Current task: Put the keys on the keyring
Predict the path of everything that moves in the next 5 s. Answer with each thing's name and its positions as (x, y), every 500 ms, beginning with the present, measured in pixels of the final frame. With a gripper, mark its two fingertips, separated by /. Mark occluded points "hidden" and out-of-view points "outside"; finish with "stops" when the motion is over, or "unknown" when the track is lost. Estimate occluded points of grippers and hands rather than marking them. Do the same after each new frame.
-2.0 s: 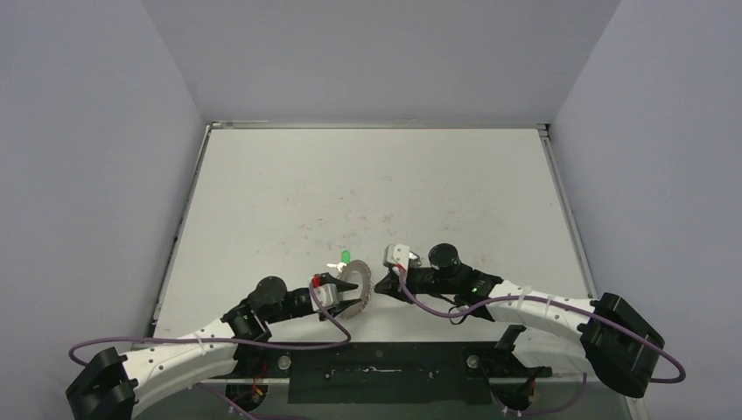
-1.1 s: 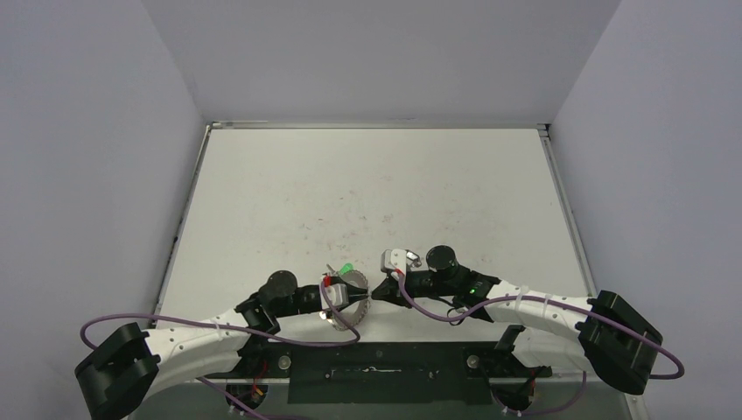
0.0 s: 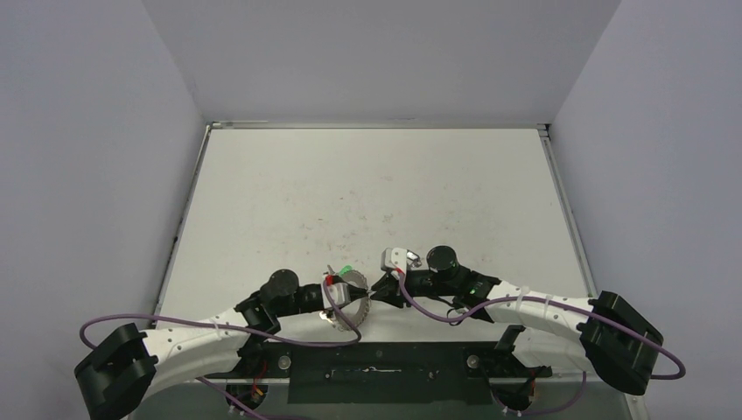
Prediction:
metal keyring disc with tagged keys: (349, 298) (349, 299) (349, 306) (350, 310) (352, 316) (357, 318) (365, 317) (369, 317) (369, 317) (370, 317) (363, 318)
robot's left gripper: (369, 292)/(369, 292) (364, 293)/(364, 293) (364, 308)/(364, 308) (364, 316)/(364, 316) (365, 323)/(365, 323) (363, 325)/(363, 325) (364, 324)/(364, 324) (366, 318)/(365, 322) (345, 279)/(364, 302) (326, 291)/(355, 298) (325, 291)/(355, 295)
robot's right gripper: (370, 296)/(370, 292) (375, 292)/(378, 271) (368, 292)/(370, 275) (369, 305)/(368, 290) (371, 327)/(364, 312) (365, 321)/(365, 320) (371, 320)/(370, 315) (372, 315)/(369, 297) (392, 287)/(415, 264) (401, 304)/(416, 299) (391, 305)/(393, 304)

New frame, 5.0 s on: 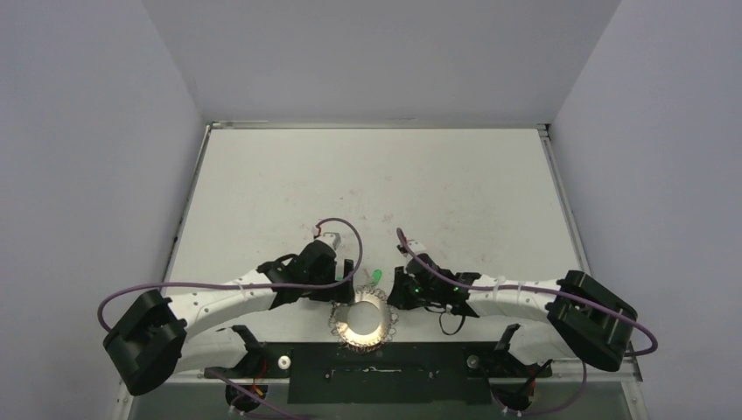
metal keyring disc with tagged keys: (363, 318) (366, 283) (363, 285) (353, 295) (334, 312) stops
robot's left gripper: (324, 292)/(354, 295) (317, 292)/(346, 293) (311, 294)/(340, 292) (313, 287)/(341, 287) (315, 287)/(339, 287) (327, 295)/(346, 298) (345, 283)/(360, 297) (337, 274)/(351, 290) (334, 278)/(349, 294) stops
robot's right gripper: (390, 300)/(390, 300) (352, 255)/(371, 246) (375, 264)/(396, 256) (357, 287)/(369, 281) (361, 283)/(377, 275) (378, 287)/(393, 278) (385, 298)/(392, 271) (378, 300)/(377, 286) (368, 297)/(367, 289) (365, 306)/(364, 299) (360, 303)/(359, 298)

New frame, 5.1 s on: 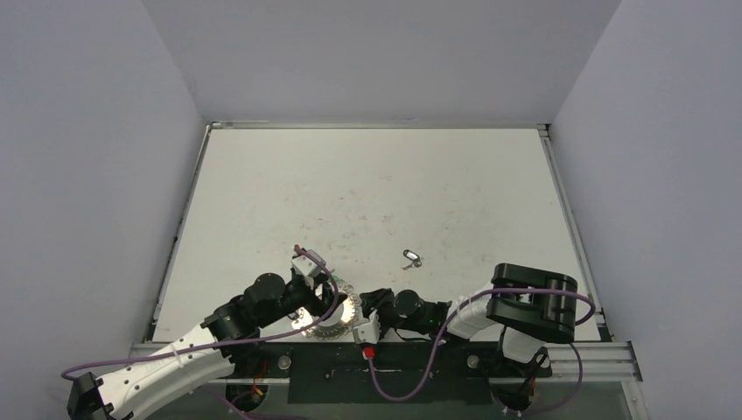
robot's right gripper: (361, 303)/(360, 298) (360, 297)/(359, 291) (357, 299)/(356, 294) (359, 304)/(358, 299) (353, 309)/(352, 304) (360, 310)/(359, 305) (356, 314)/(355, 310) (354, 314)/(353, 310) (349, 312)/(348, 307) stops

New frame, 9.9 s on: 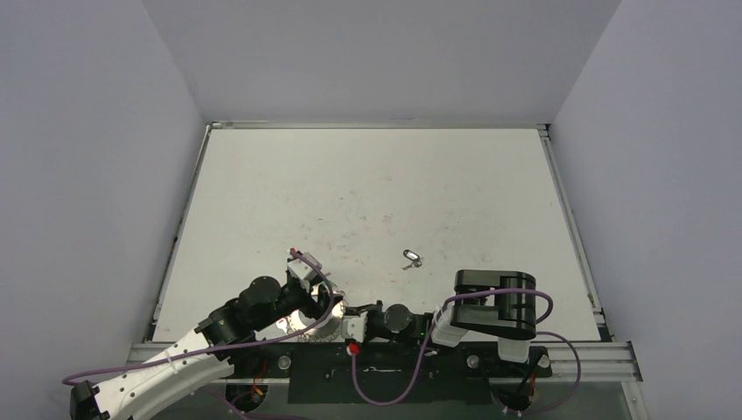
metal keyring disc with tagged keys: (314, 316) (320, 312) (359, 296) (376, 306) (376, 308) (373, 309) (373, 309) (372, 309) (373, 308) (372, 306) (367, 302)
robot's left gripper: (326, 279)/(342, 295) (326, 279)/(342, 295) (335, 276)/(347, 292) (361, 283)/(364, 297) (367, 290)/(368, 303) (371, 299)/(372, 303) (372, 296)/(373, 301) (372, 297)/(372, 297) (372, 291)/(373, 296) (374, 295)/(374, 295) (366, 290)/(366, 290)
robot's right gripper: (345, 311)/(345, 311) (350, 304)/(350, 304) (371, 286)/(371, 286) (373, 300)/(373, 300) (373, 299)/(373, 299) (373, 299)/(373, 299) (372, 300)/(372, 300) (372, 299)/(372, 299) (372, 299)/(372, 299) (373, 301)/(373, 290) (381, 283)/(394, 243)

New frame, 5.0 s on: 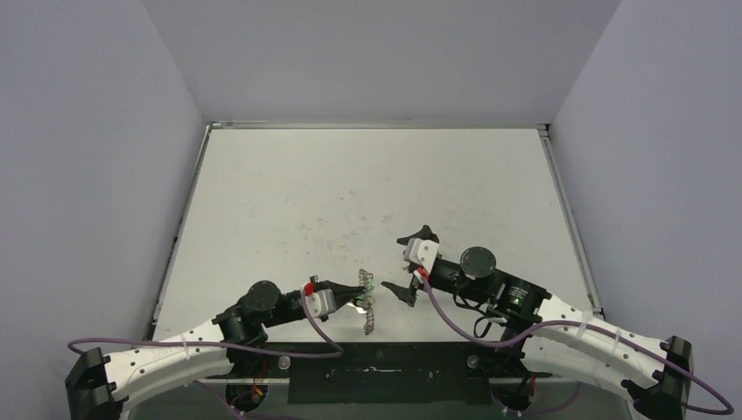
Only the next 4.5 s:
key with black tag: hidden (412, 259) (412, 259) (412, 259) (410, 262) (409, 258) (387, 271) (375, 284) (373, 293) (371, 295)
robot's right gripper: (382, 281)/(395, 242) (387, 264)/(411, 238) (420, 244)/(444, 242) (417, 253)/(430, 256) (421, 256)/(421, 256) (421, 243)/(421, 243) (393, 258)/(393, 258) (372, 278)/(372, 278) (373, 286)/(373, 286) (368, 287)/(368, 287)

